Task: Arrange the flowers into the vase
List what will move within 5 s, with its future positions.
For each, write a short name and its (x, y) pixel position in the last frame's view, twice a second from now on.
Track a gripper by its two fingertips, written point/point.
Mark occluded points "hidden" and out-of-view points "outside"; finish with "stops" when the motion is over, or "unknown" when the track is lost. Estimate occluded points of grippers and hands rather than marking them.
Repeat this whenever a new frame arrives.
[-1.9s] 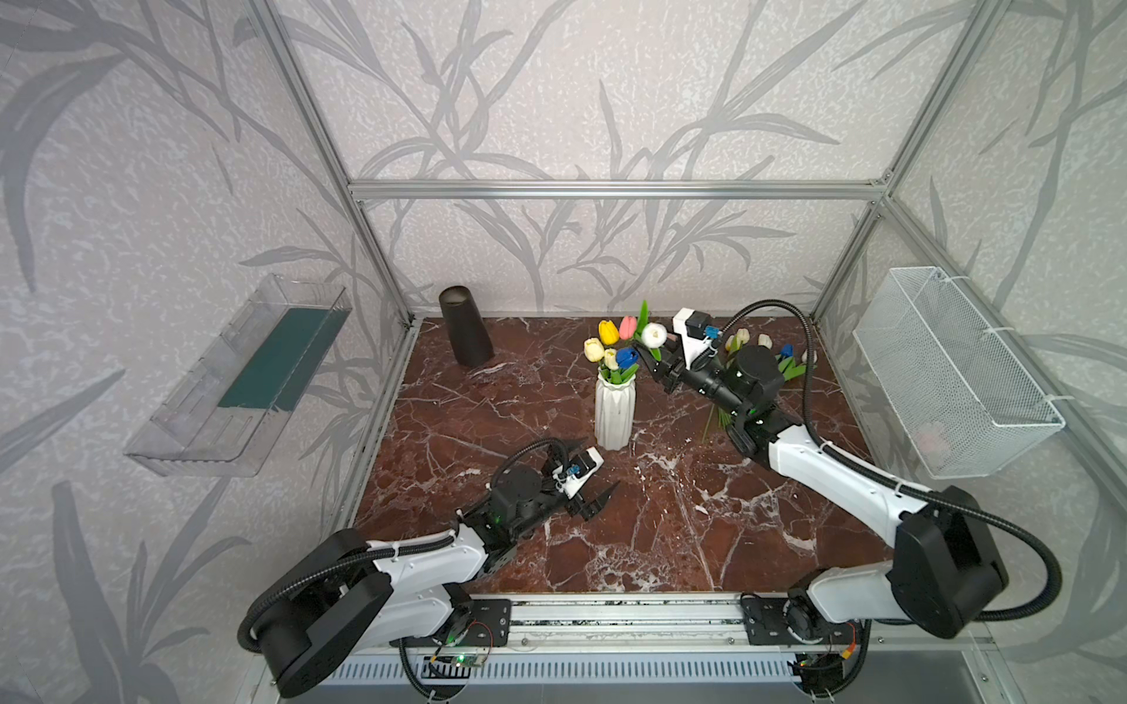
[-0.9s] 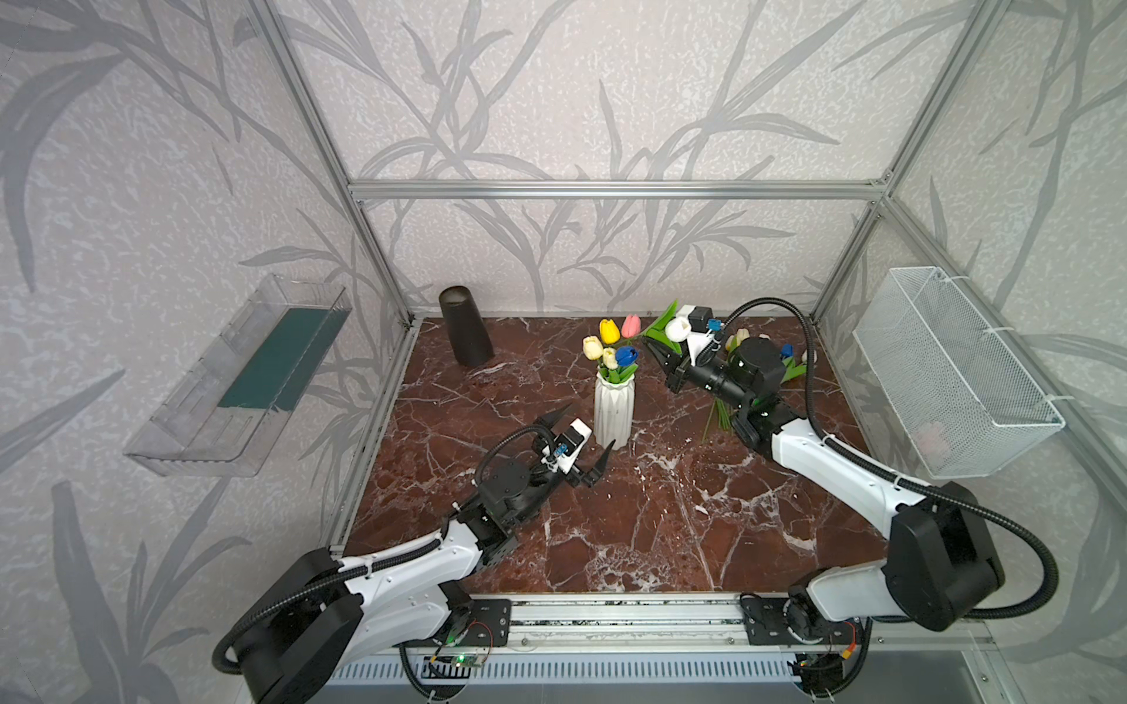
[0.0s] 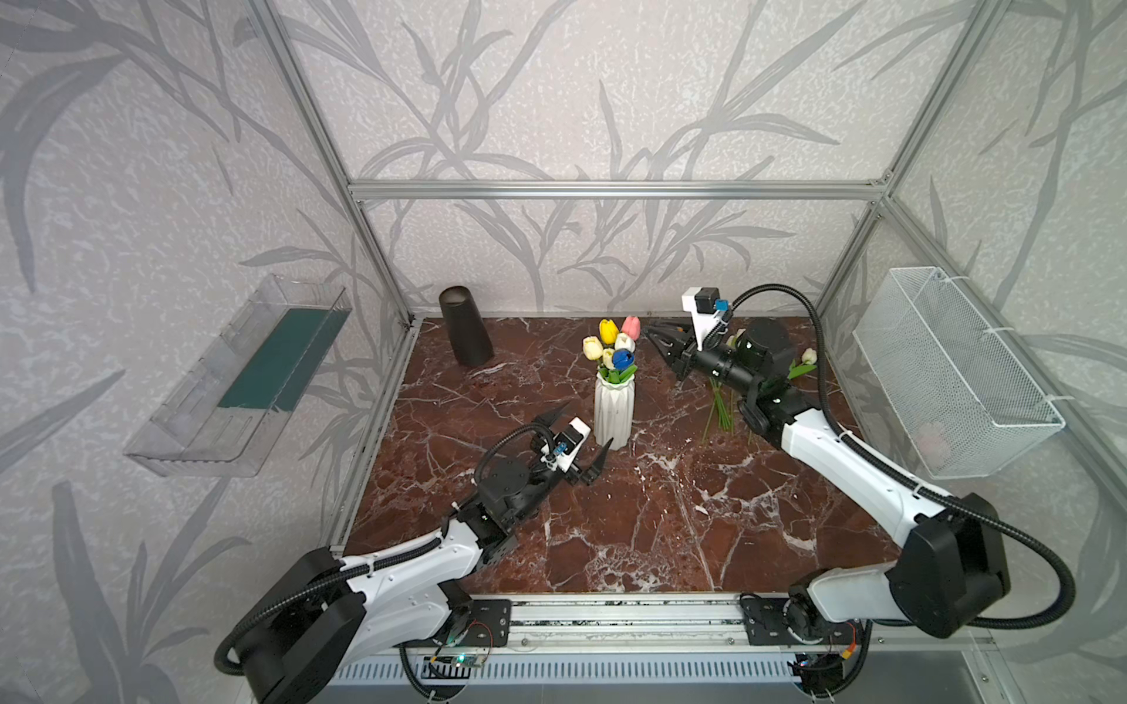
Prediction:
white ribbed vase: (615, 412) (615, 412) (615, 412) (614, 411) (616, 407) (613, 369) (609, 369) (610, 383) (614, 393) stops
white tulip: (620, 370) (620, 370) (620, 370) (618, 370) (623, 362) (622, 324) (613, 330) (612, 344) (620, 354) stops
blue, cream, yellow and pink tulip bouquet: (613, 363) (613, 363) (613, 363) (611, 363) (618, 355) (617, 316) (609, 320) (609, 333) (616, 343) stops
left gripper: (569, 401)/(613, 438) (546, 387)/(593, 422) stops
right gripper: (650, 322)/(646, 334) (678, 356)/(666, 373) (636, 386)/(626, 401) (610, 401)/(599, 413) (617, 390)/(600, 400) (621, 349)/(598, 357) (618, 352)/(592, 360) (617, 366)/(591, 373) (621, 373)/(594, 379) (644, 366)/(621, 374) (678, 351)/(663, 365)

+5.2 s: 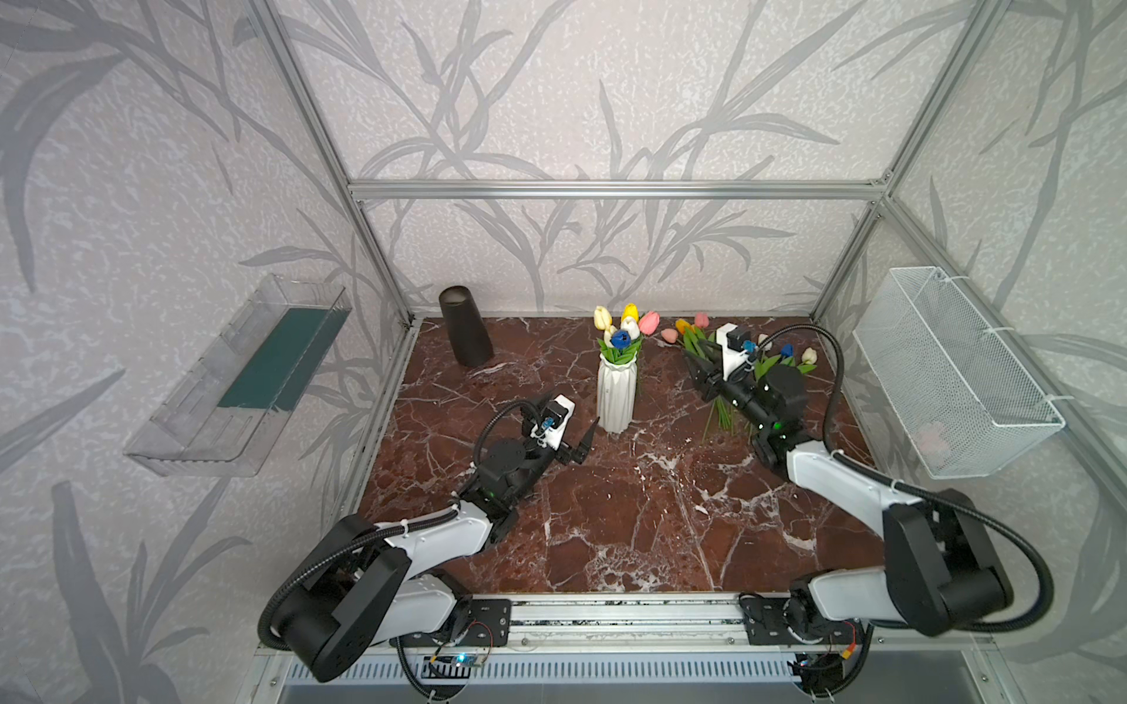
white tulip: (623, 357) (623, 357) (623, 357) (625, 354) (649, 337) (696, 298) (707, 276) (679, 287) (669, 289) (672, 282) (657, 296)
right gripper: (692, 345)/(680, 361) (655, 350)/(646, 363) (641, 361)/(634, 370) (638, 356)/(633, 363) (653, 340)/(649, 345) (688, 301)/(684, 307) (693, 280)/(689, 287) (668, 295)/(665, 301) (659, 297)/(656, 302) (660, 290)/(657, 295) (646, 302)/(643, 307)

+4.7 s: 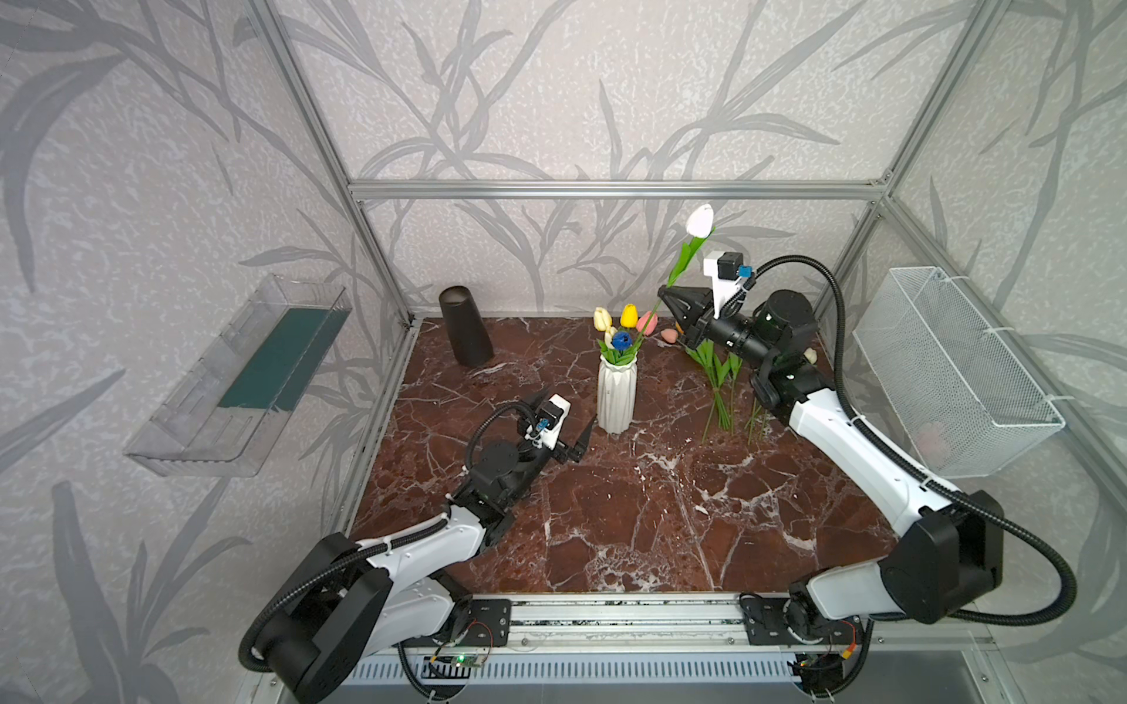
white ribbed vase: (616, 396) (616, 396) (616, 396) (616, 396) (616, 396) (616, 396) (616, 396) (616, 396) (611, 388) (608, 353) (619, 315)
white tulip: (673, 280) (647, 307) (632, 324) (631, 325) (629, 328) (623, 341) (623, 352) (623, 353) (616, 346) (611, 311) (622, 275)
blue, cream, yellow and pink tulip bouquet: (620, 347) (620, 347) (620, 347) (620, 347) (620, 347) (620, 347) (620, 347) (620, 347) (613, 340) (609, 305) (621, 267)
left gripper: (548, 385)/(595, 417) (551, 387)/(597, 416) (553, 387)/(599, 415) (553, 387)/(600, 414) (553, 387)/(600, 414) (553, 387)/(600, 414) (555, 387)/(600, 414) (555, 387)/(600, 414) (552, 387)/(598, 415) (538, 385)/(587, 414) (488, 373)/(548, 392)
right gripper: (660, 287)/(657, 292) (637, 312)/(634, 317) (624, 328)/(620, 333) (626, 328)/(622, 334) (626, 333)/(622, 338) (622, 350)/(618, 356) (618, 357)/(613, 364) (624, 376)/(613, 385) (621, 381)/(605, 391) (618, 347)/(598, 355) (630, 312)/(606, 318)

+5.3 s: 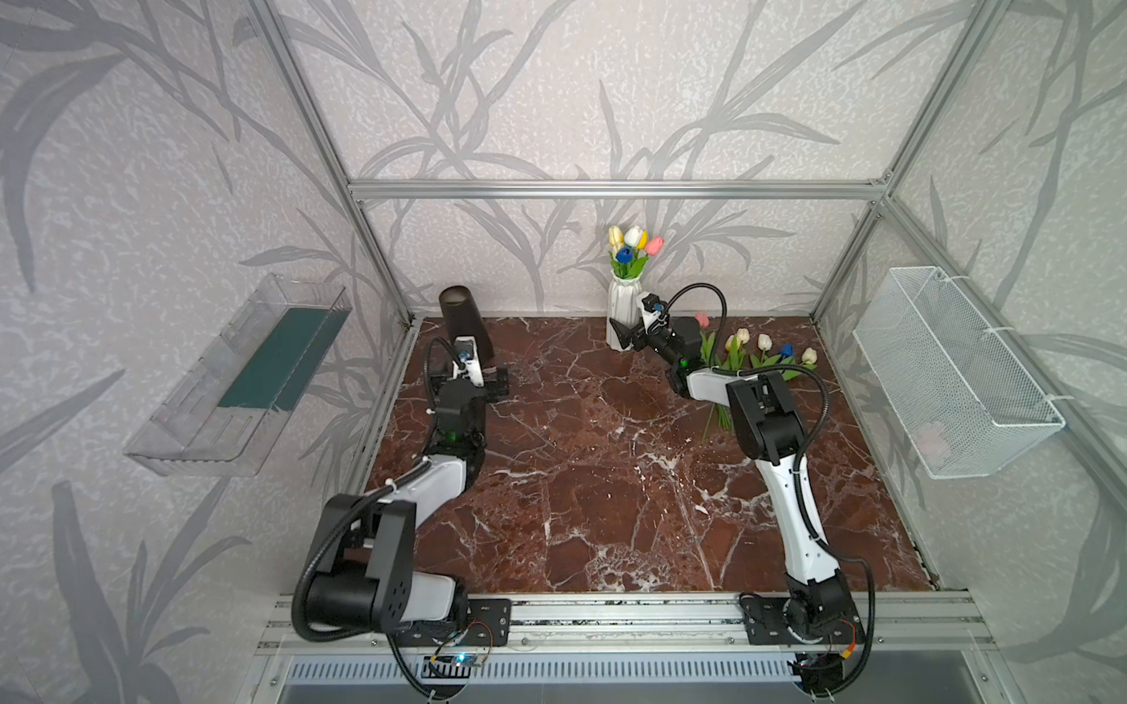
black vase: (467, 327) (467, 327) (467, 329) (468, 332) (523, 361) (627, 429) (630, 435) (625, 442) (619, 447) stops
cream tulip: (738, 375) (738, 375) (738, 375) (738, 375) (738, 375) (738, 375) (738, 375) (737, 375) (740, 363) (740, 315) (662, 305)
left gripper: (433, 361)/(507, 364) (440, 335)/(496, 335) (444, 321)/(490, 318) (445, 323)/(490, 321) (502, 359)/(542, 357) (615, 419)/(648, 440) (620, 424)/(655, 442) (606, 419)/(637, 442) (592, 413)/(619, 440) (573, 400)/(607, 426) (553, 383)/(598, 390)
right gripper: (634, 313)/(608, 319) (641, 322)/(617, 326) (657, 334)/(637, 340) (688, 352)/(671, 362) (713, 370)/(696, 377) (759, 352)/(741, 356) (745, 370)/(729, 371) (739, 371)/(728, 372) (739, 363)/(733, 365) (742, 328)/(737, 332) (657, 322)/(654, 328)

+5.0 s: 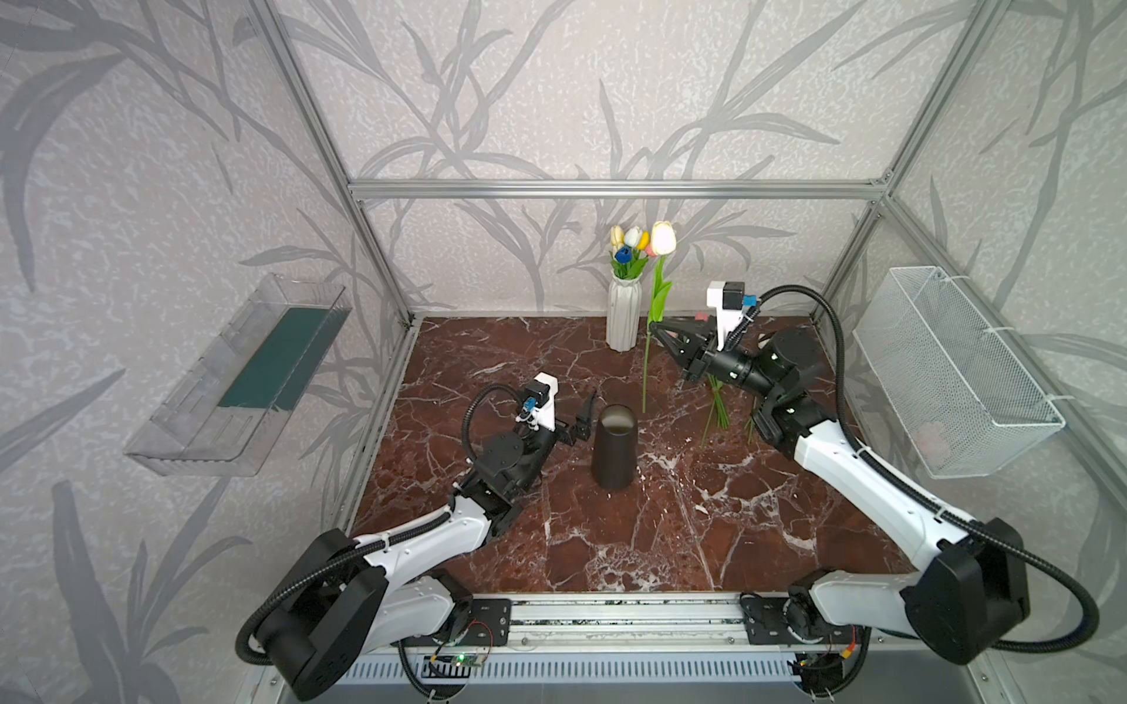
cream tulip: (657, 304) (629, 322) (625, 369) (622, 403) stops
pink and yellow tulip bunch: (703, 361) (703, 361) (703, 361) (703, 361) (703, 361) (703, 361) (702, 361) (699, 361) (700, 339) (683, 296) (634, 315)
left gripper: (551, 382)/(597, 387) (549, 384)/(592, 389) (542, 381)/(587, 388) (537, 379)/(584, 387) (537, 383)/(587, 390) (557, 401)/(599, 428) (557, 402)/(599, 432) (555, 400)/(597, 429) (536, 397)/(588, 419) (525, 394)/(581, 408) (528, 394)/(582, 409)
right gripper: (652, 322)/(648, 327) (625, 343)/(622, 348) (636, 376)/(625, 391) (657, 386)/(640, 406) (702, 342)/(686, 352) (716, 371)/(698, 373) (717, 368)/(702, 369) (704, 371)/(696, 373) (700, 353)/(694, 357) (675, 322)/(671, 329) (622, 338)/(617, 345)

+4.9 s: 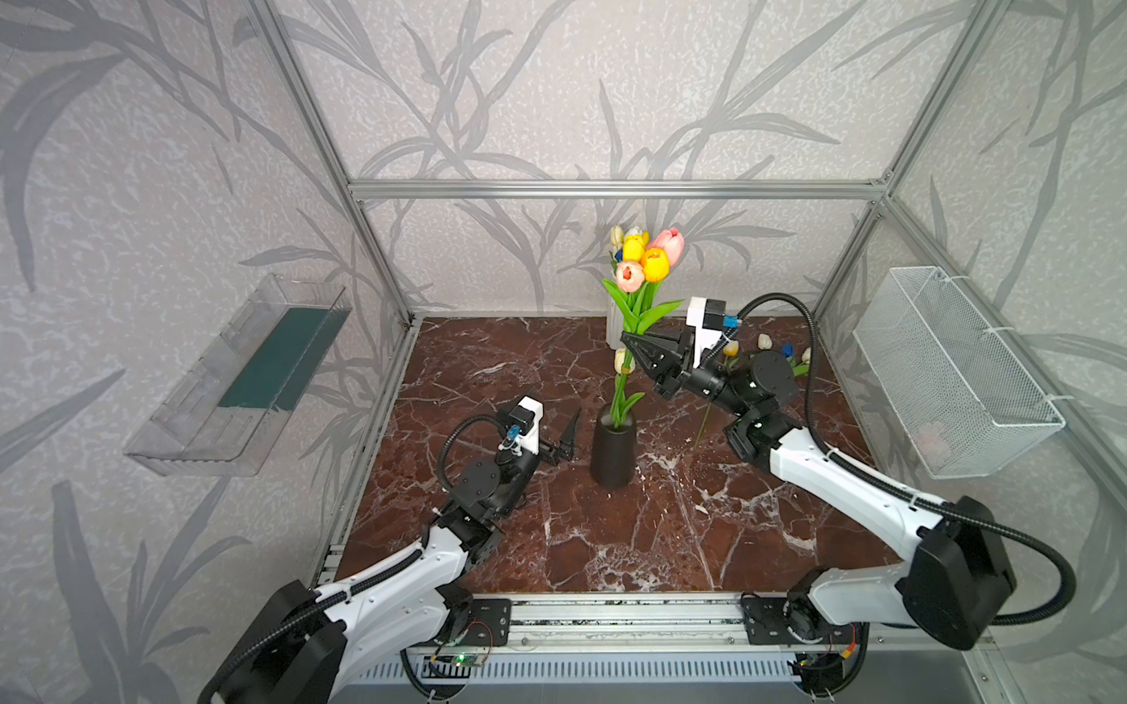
pink and yellow tulip bunch: (639, 306) (619, 339) (603, 373) (606, 403) stops
pale yellow tulip: (718, 384) (718, 384) (718, 384) (718, 384) (718, 384) (718, 384) (717, 385) (716, 372) (711, 303) (671, 304) (669, 308)
left gripper: (527, 394)/(581, 408) (531, 394)/(583, 411) (535, 395)/(585, 415) (542, 411)/(592, 439) (566, 439)/(604, 479) (580, 442)/(611, 479) (591, 443)/(623, 474) (595, 435)/(629, 466) (583, 428)/(611, 466) (574, 419)/(604, 463) (574, 421)/(604, 463)
right gripper: (623, 333)/(620, 338) (619, 351)/(608, 364) (627, 360)/(610, 382) (690, 343)/(674, 363) (738, 357)/(721, 358) (724, 375)/(707, 375) (719, 381)/(708, 381) (715, 370)/(707, 371) (708, 312)/(704, 317) (666, 317)/(662, 322) (662, 322)/(659, 327)

